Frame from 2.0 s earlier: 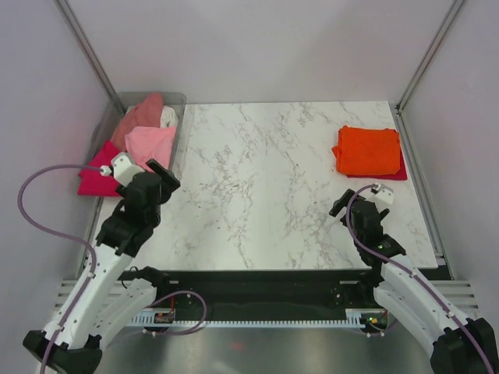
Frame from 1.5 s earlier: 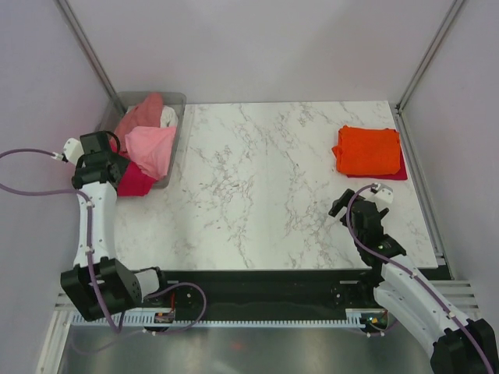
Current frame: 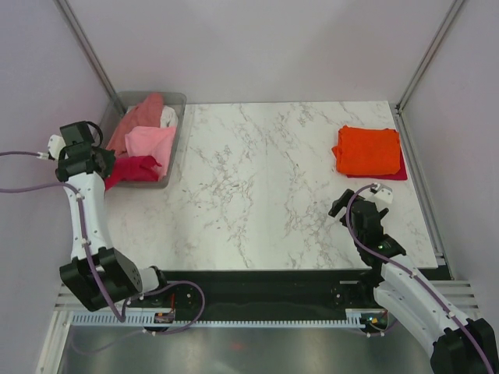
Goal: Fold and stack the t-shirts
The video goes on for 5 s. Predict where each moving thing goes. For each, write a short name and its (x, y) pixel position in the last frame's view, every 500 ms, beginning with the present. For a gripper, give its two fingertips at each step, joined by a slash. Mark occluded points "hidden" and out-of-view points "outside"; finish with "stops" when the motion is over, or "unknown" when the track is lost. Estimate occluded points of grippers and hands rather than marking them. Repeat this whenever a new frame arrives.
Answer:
crimson t-shirt: (129, 169) (178, 146) (241, 163) (228, 201) (228, 201) (228, 202) (228, 204) (232, 204) (240, 166) (245, 134) (244, 189)
robot's left gripper: (111, 162)/(111, 162) (161, 125)/(161, 125) (227, 143)/(227, 143) (208, 197)/(231, 191) (231, 183)/(250, 182) (242, 192)/(255, 193) (248, 197)/(248, 197) (242, 196)/(242, 196) (232, 104)/(232, 104) (205, 143)/(205, 143) (181, 201)/(181, 201)
robot's right gripper: (335, 202)/(357, 213) (335, 203)/(357, 214) (335, 202)/(357, 213) (330, 202)/(349, 209) (324, 202)/(337, 205) (324, 202)/(337, 205) (324, 202)/(337, 205) (323, 203)/(335, 205) (322, 202)/(334, 205) (322, 202)/(334, 204) (319, 205)/(331, 207)

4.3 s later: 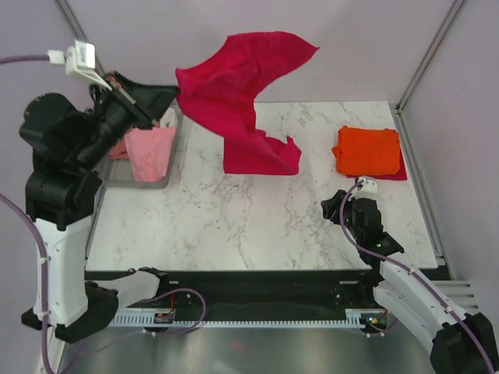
crimson t-shirt: (241, 101) (249, 183) (241, 194) (238, 199) (243, 199) (253, 200) (260, 202) stops
robot's left gripper: (181, 85)/(181, 85) (197, 204)/(197, 204) (164, 220)/(182, 203) (204, 197)/(228, 189) (211, 198)/(234, 194) (191, 186)/(191, 186) (189, 190)/(204, 180) (239, 183)/(260, 187) (253, 179)/(275, 190) (262, 187)/(277, 196) (271, 194)/(273, 195)
robot's right gripper: (322, 202)/(334, 204) (321, 203)/(333, 205) (300, 185)/(311, 187) (274, 166)/(284, 167) (289, 173)/(289, 173) (337, 179)/(337, 179) (346, 190)/(350, 193) (337, 192)/(353, 200) (344, 196)/(355, 203) stops

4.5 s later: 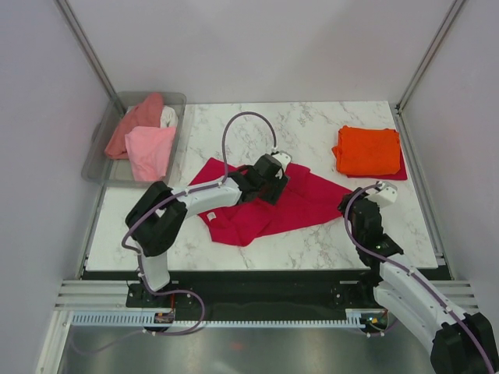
robot's left gripper: (263, 187)/(278, 196) (272, 194)/(272, 194) (263, 190)/(263, 190) (250, 202)/(268, 212) (243, 216)/(254, 222) (248, 221)/(248, 221) (232, 210)/(232, 210) (217, 224)/(217, 224) (203, 222)/(203, 222) (200, 223)/(200, 223) (199, 218)/(199, 218)
robot's right gripper: (344, 195)/(354, 200) (343, 195)/(353, 200) (340, 199)/(351, 205) (327, 199)/(343, 205) (326, 199)/(342, 204) (326, 199)/(342, 204) (330, 197)/(346, 204) (335, 194)/(345, 200) (336, 191)/(346, 197) (337, 192)/(345, 198) (343, 196)/(343, 196)

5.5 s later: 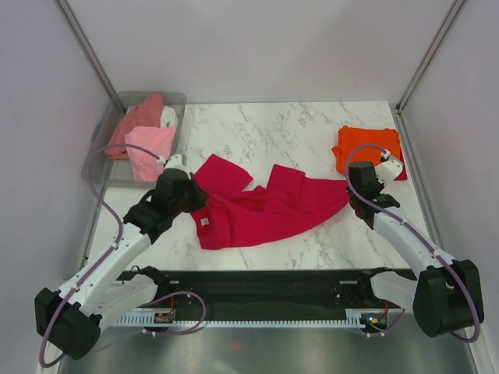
crimson t-shirt: (261, 204) (260, 174) (255, 184) (264, 208) (268, 153) (243, 85) (265, 144) (262, 162) (261, 167) (261, 163) (260, 158)
robot's left gripper: (208, 195)/(208, 195) (181, 120)/(181, 120) (67, 140)/(67, 140) (169, 101)/(169, 101) (187, 32)/(187, 32) (165, 17)/(165, 17) (198, 153)/(198, 153) (189, 191)/(189, 191) (188, 201)/(188, 201) (180, 176)/(180, 176) (179, 159)/(179, 159)
robot's right gripper: (360, 184)/(360, 184) (393, 130)/(393, 130) (450, 129)/(450, 129) (415, 134)/(415, 134) (374, 80)/(374, 80) (367, 59)/(367, 59) (338, 169)/(338, 169) (350, 201)/(350, 201) (350, 205)/(350, 205) (345, 188)/(345, 188) (341, 170)/(341, 170)

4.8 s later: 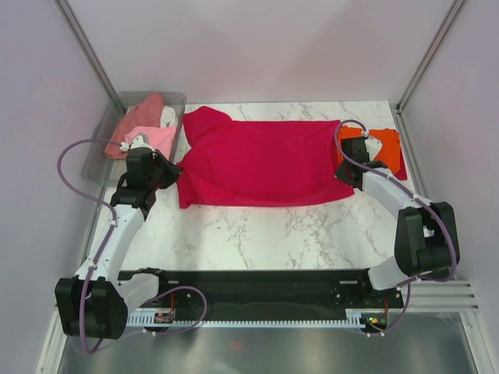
crimson t-shirt: (260, 161) (260, 158) (260, 156) (260, 156) (260, 156) (260, 156) (261, 156) (264, 160) (269, 165) stops
robot's left gripper: (180, 168)/(180, 168) (180, 151)/(180, 151) (182, 143)/(182, 143) (183, 146)/(188, 142) (171, 135)/(191, 122) (174, 185)/(192, 171) (174, 193)/(190, 179) (175, 203)/(192, 190) (187, 212)/(200, 199) (196, 204)/(207, 192) (188, 197)/(191, 193)
robot's right gripper: (344, 177)/(344, 177) (344, 167)/(344, 167) (346, 164)/(346, 164) (343, 162)/(346, 165) (346, 159)/(359, 170) (341, 188)/(350, 198) (343, 188)/(346, 191) (357, 195)/(357, 195) (360, 209)/(360, 209) stops

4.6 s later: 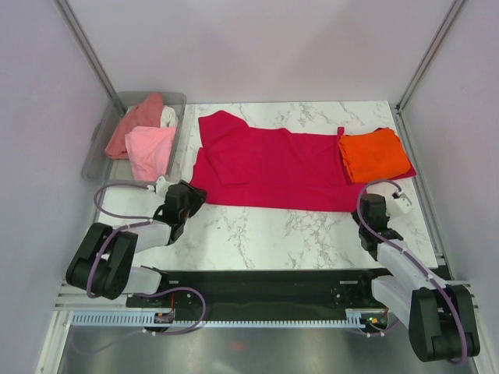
crimson t-shirt: (270, 166) (270, 167) (270, 167) (270, 168) (268, 168) (254, 168) (257, 184) (258, 158) (266, 104) (261, 157) (261, 173)
robot's left gripper: (196, 200)/(204, 190) (183, 196)/(186, 191) (180, 205)/(190, 191) (190, 198)/(191, 197) (183, 190)/(183, 190) (168, 183)/(168, 183) (114, 142)/(114, 142) (167, 78)/(167, 78) (163, 66)/(163, 66) (185, 164)/(185, 164) (180, 201)/(180, 201)
robot's right gripper: (361, 210)/(361, 210) (363, 208)/(363, 208) (364, 210)/(364, 210) (364, 211)/(364, 211) (362, 207)/(362, 207) (363, 183)/(363, 183) (404, 143)/(404, 143) (373, 105)/(373, 105) (378, 80)/(378, 80) (347, 181)/(347, 181) (352, 208)/(352, 208)

